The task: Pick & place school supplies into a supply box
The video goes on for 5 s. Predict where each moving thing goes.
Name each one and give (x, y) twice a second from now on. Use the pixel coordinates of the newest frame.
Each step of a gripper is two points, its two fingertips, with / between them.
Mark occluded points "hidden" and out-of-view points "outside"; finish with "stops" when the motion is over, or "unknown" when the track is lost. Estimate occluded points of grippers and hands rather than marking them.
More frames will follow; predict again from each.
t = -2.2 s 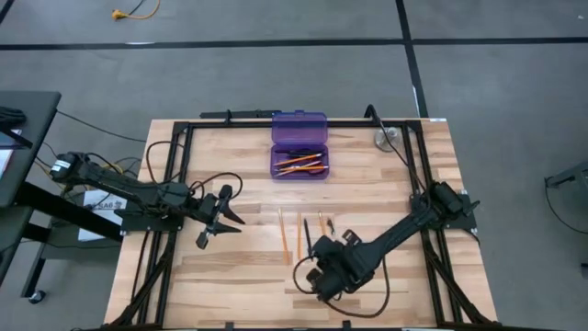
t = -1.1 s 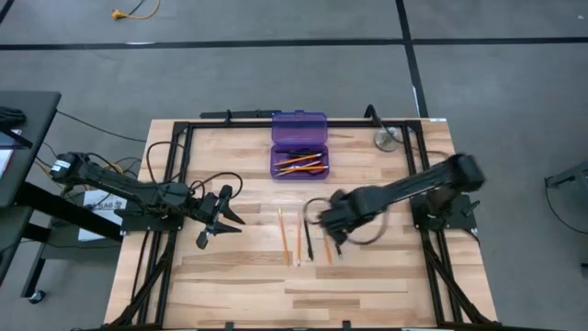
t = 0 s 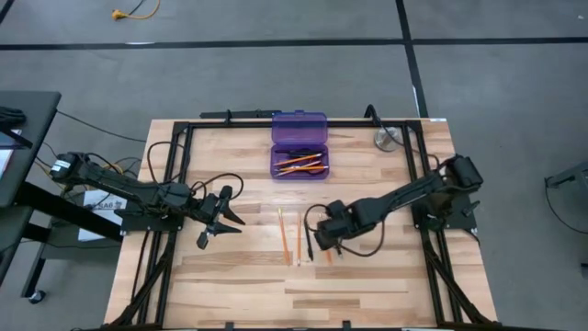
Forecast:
black pen: (335, 238) (335, 238) (335, 238) (335, 238) (337, 236) (335, 227) (332, 212) (329, 195) (322, 180) (314, 166) (307, 155)
robot's left gripper: (245, 225)/(242, 231) (245, 225)/(242, 231) (245, 225)/(243, 231) (245, 225)/(243, 231) (245, 226)/(243, 232) (245, 226)/(243, 232) (245, 226)/(243, 232) (245, 226)/(243, 232) (246, 223)/(244, 229) (249, 209)/(248, 215) (249, 204)/(249, 210)
robot's right gripper: (330, 236)/(341, 230) (329, 235)/(340, 229) (333, 238)/(343, 232) (335, 237)/(341, 233) (337, 235)/(338, 234) (334, 228)/(335, 227) (328, 213)/(329, 212) (328, 199)/(329, 198) (316, 161)/(317, 160) (306, 146)/(306, 145) (304, 160)/(304, 158)

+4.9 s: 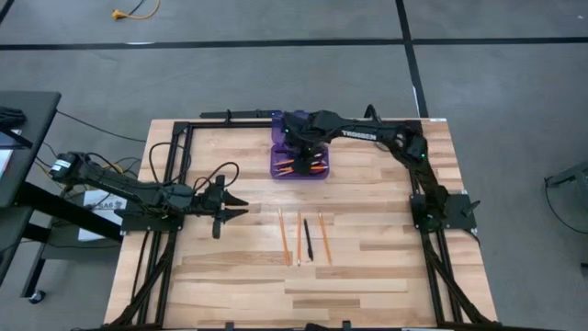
robot's left gripper: (249, 205)/(249, 211) (251, 205)/(251, 211) (252, 208)/(252, 214) (249, 223)/(248, 229) (242, 242)/(239, 248) (235, 255)/(231, 261) stops
robot's right gripper: (303, 157)/(303, 155) (303, 164)/(304, 160) (308, 161)/(310, 157) (318, 195)/(321, 190) (324, 234)/(327, 229) (330, 233)/(334, 229) (352, 219)/(356, 215) (328, 223)/(333, 221) (311, 218)/(315, 216) (318, 227)/(323, 225) (323, 232)/(328, 230)

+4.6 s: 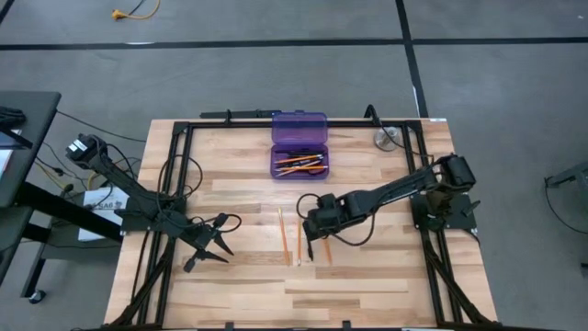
orange pencil: (325, 238) (325, 238) (325, 238) (325, 238) (325, 238) (326, 237) (327, 236) (326, 226) (328, 202) (335, 181) (357, 182)
robot's left gripper: (233, 257)/(229, 263) (233, 257)/(229, 263) (233, 257)/(229, 263) (233, 257)/(229, 263) (233, 257)/(229, 263) (233, 257)/(229, 263) (233, 257)/(229, 263) (233, 257)/(229, 263) (233, 257)/(229, 262) (238, 248)/(235, 254) (241, 238)/(239, 244)
robot's right gripper: (320, 229)/(325, 227) (323, 232)/(327, 230) (321, 232)/(326, 231) (321, 232)/(326, 230) (322, 233)/(326, 231) (323, 235)/(328, 233) (326, 233)/(326, 233) (323, 225)/(323, 225) (328, 199)/(328, 199) (321, 165)/(321, 165) (327, 153)/(327, 153)

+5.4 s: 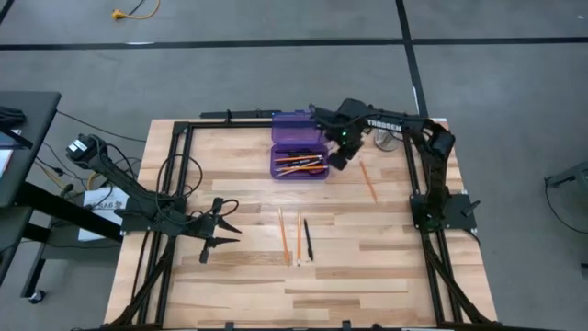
orange pencil: (368, 181) (378, 178) (377, 178) (377, 178) (379, 177) (358, 177) (344, 170) (323, 165) (303, 160) (306, 163) (304, 165)
robot's right gripper: (349, 158)/(351, 156) (369, 168)/(374, 163) (373, 173)/(380, 167) (371, 174)/(374, 171) (368, 174)/(369, 174) (349, 172)/(349, 172) (337, 164)/(337, 164) (312, 147)/(312, 147) (302, 155)/(302, 155) (296, 161)/(296, 160) (292, 164)/(293, 160)

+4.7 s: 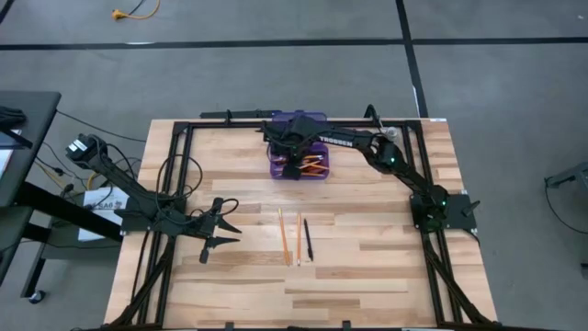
robot's left gripper: (242, 234)/(240, 240) (242, 234)/(240, 240) (242, 234)/(241, 241) (246, 221)/(246, 228) (255, 206)/(256, 212) (281, 210)/(283, 216) (291, 208)/(296, 212) (287, 214)/(292, 216) (287, 223)/(292, 224) (286, 230)/(291, 232) (276, 230)/(282, 230)
robot's right gripper: (294, 163)/(295, 161) (294, 165)/(295, 159) (306, 165)/(308, 159) (317, 169)/(319, 163) (331, 169)/(335, 164) (326, 186)/(330, 180) (334, 190)/(337, 184) (338, 195)/(340, 189) stops

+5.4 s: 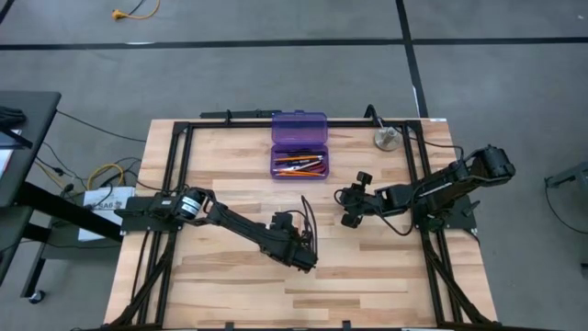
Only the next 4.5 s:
orange pencil: (284, 237) (284, 237) (284, 237) (285, 236) (288, 227) (293, 206) (297, 163) (301, 144) (302, 151) (300, 160)
robot's left gripper: (282, 227)/(287, 228) (280, 227)/(285, 228) (278, 230)/(283, 230) (279, 228)/(280, 228) (281, 216)/(281, 216) (288, 197)/(288, 197) (300, 163)/(300, 163) (313, 138)/(313, 138) (309, 151)/(309, 151) (308, 164)/(308, 164)

